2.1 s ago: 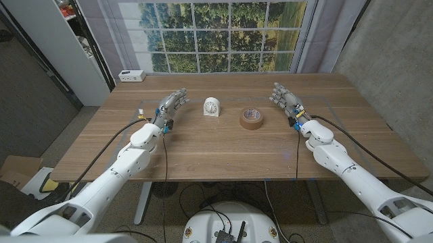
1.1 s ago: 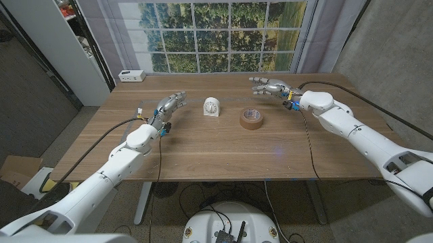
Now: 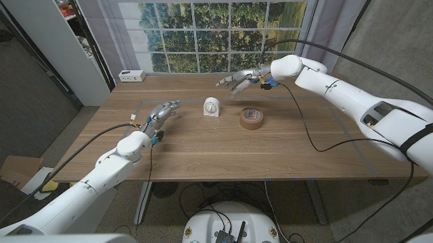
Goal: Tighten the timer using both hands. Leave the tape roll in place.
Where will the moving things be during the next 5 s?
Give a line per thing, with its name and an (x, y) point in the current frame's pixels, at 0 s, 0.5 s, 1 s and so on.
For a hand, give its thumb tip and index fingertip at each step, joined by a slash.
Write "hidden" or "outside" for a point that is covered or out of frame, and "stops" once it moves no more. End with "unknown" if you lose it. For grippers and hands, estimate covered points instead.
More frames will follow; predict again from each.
left hand: (178, 113)/(181, 102) (175, 113)/(180, 103) (175, 113)/(180, 103) (174, 114)/(178, 103) (171, 115)/(176, 104) (170, 117)/(175, 105) (170, 118)/(176, 106) (172, 116)/(177, 104) (174, 114)/(178, 103) (175, 111)/(178, 101) (178, 110)/(180, 99)
right hand: (231, 96)/(216, 85) (226, 99)/(208, 90) (221, 103)/(203, 95) (220, 105)/(202, 98) (220, 106)/(202, 101) (221, 108)/(202, 103) (222, 109)/(202, 104) (224, 109)/(204, 106) (225, 108)/(206, 106) stops

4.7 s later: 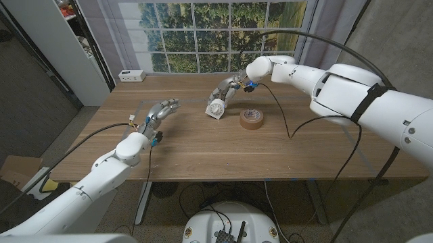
white kitchen timer: (216, 109) (213, 111) (211, 113) (211, 116) (210, 116) (210, 116) (210, 116) (211, 116) (211, 116) (213, 118) (214, 120)
right hand: (225, 105)/(208, 102) (223, 107)/(206, 104) (221, 111)/(204, 106) (219, 110)/(201, 105) (219, 111)/(200, 107) (220, 112)/(200, 108) (221, 115)/(202, 108) (222, 116)/(202, 108) (222, 117)/(202, 108) (222, 120)/(203, 111) (222, 120)/(205, 113)

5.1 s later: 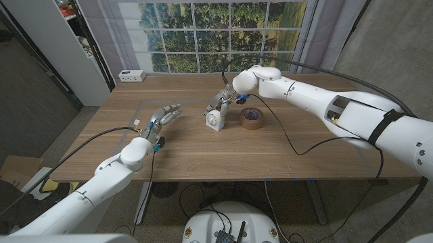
white kitchen timer: (214, 120) (215, 116) (216, 111) (216, 106) (217, 102) stops
left hand: (182, 112)/(181, 105) (184, 110)/(183, 103) (186, 108)/(185, 101) (188, 106)/(187, 99) (193, 105)/(191, 99) (196, 103)/(194, 95) (202, 97)/(201, 90) (208, 98)/(208, 91) stops
right hand: (223, 119)/(206, 113) (223, 114)/(207, 109) (224, 108)/(208, 104) (225, 102)/(209, 99) (226, 98)/(209, 96) (227, 97)/(210, 94) (228, 97)/(212, 94) stops

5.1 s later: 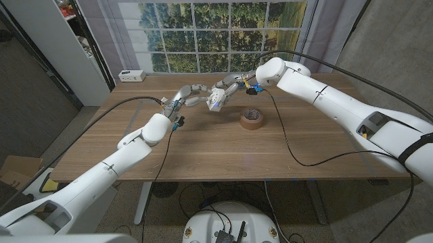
white kitchen timer: (217, 100) (219, 100) (219, 101) (219, 104) (221, 106) (221, 105) (221, 102) (221, 96) (219, 92) stops
left hand: (210, 99)/(212, 92) (211, 99)/(212, 93) (212, 100)/(213, 93) (212, 100)/(215, 94) (214, 102)/(218, 95) (216, 101)/(222, 94) (222, 92)/(226, 85) (217, 85)/(220, 80) (216, 80)/(217, 76) stops
right hand: (225, 96)/(212, 90) (226, 95)/(213, 90) (227, 97)/(214, 92) (227, 101)/(215, 94) (227, 104)/(217, 96) (225, 106)/(217, 96) (226, 103)/(218, 93) (227, 97)/(220, 88) (226, 92)/(220, 84) (224, 88)/(220, 81) (225, 88)/(221, 81)

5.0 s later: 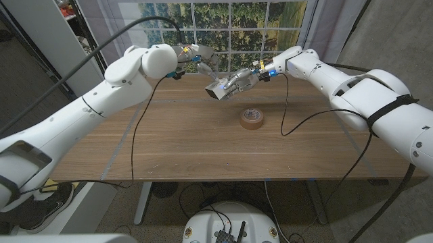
left hand: (217, 79)/(219, 74) (218, 80)/(219, 75) (218, 80)/(220, 75) (218, 80)/(221, 75) (218, 81)/(222, 76) (216, 83)/(222, 78) (217, 84)/(222, 79) (220, 83)/(224, 79) stops

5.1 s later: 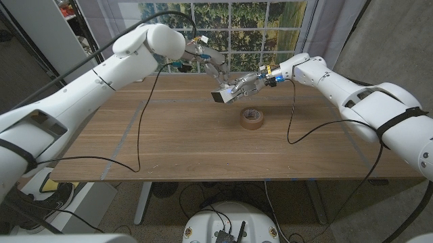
white kitchen timer: (224, 95) (224, 95) (223, 96) (223, 96) (224, 95) (225, 91) (224, 89) (223, 87) stops
left hand: (223, 85)/(227, 80) (223, 86)/(228, 81) (223, 86)/(228, 82) (222, 85)/(228, 82) (220, 83)/(228, 81) (218, 83)/(225, 79) (218, 81)/(225, 77) (219, 79)/(226, 75) stops
right hand: (232, 92)/(227, 86) (232, 93)/(227, 87) (231, 93)/(226, 87) (230, 91)/(227, 87) (230, 89)/(228, 86) (231, 86)/(229, 84) (230, 83)/(229, 83) (229, 81)/(229, 83) (229, 80)/(228, 83) stops

